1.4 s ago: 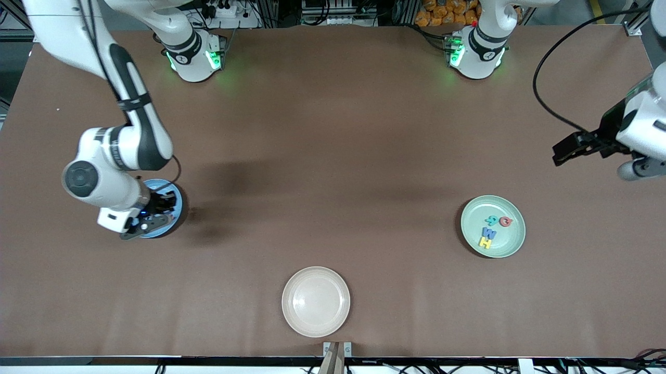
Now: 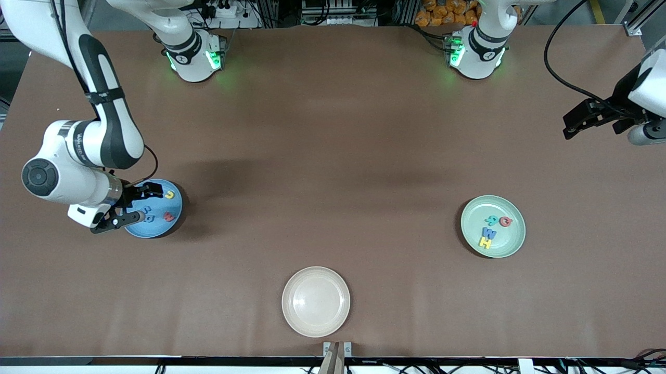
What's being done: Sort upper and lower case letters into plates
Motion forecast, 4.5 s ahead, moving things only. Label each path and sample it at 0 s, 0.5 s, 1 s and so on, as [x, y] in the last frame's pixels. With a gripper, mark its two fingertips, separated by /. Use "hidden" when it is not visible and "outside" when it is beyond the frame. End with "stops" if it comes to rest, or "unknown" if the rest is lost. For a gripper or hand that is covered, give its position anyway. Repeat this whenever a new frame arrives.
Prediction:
robot's right gripper: [133, 204]/[161, 195] [133, 189]/[161, 182] [148, 174]/[177, 170] [109, 168]/[146, 163] [74, 140]/[118, 132] [66, 129]/[111, 122] stops

